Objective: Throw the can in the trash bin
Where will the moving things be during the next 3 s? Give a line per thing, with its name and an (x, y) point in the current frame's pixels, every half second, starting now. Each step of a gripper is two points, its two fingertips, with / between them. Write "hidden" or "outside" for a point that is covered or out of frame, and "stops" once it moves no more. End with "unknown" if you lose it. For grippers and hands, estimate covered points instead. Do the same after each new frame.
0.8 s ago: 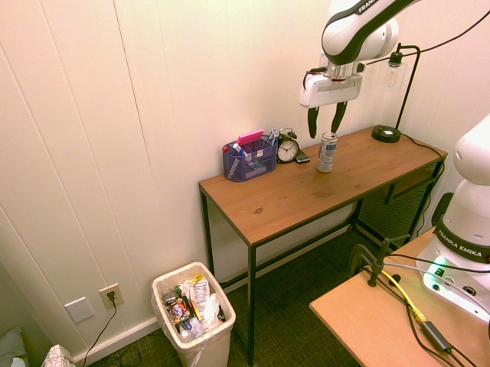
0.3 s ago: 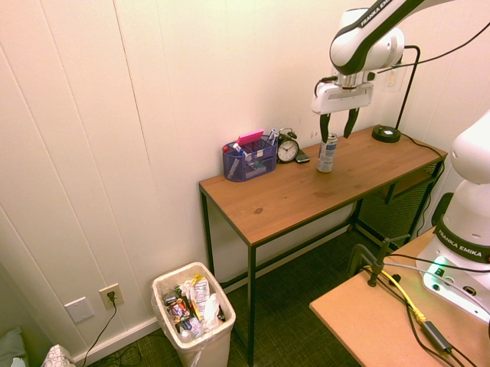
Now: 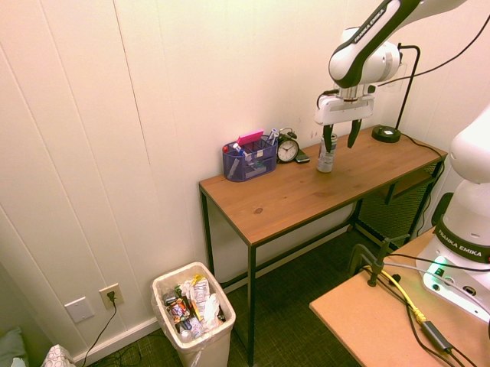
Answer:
silver and blue can: (327, 153) (327, 153) (326, 153) (321, 150) (293, 137) (232, 150) (199, 178)
robot gripper: (328, 151)/(350, 148) (322, 146)/(343, 142) (320, 144)/(338, 140) (316, 141)/(331, 138) (288, 128)/(304, 124) (224, 141)/(243, 134) (190, 170)/(208, 162)

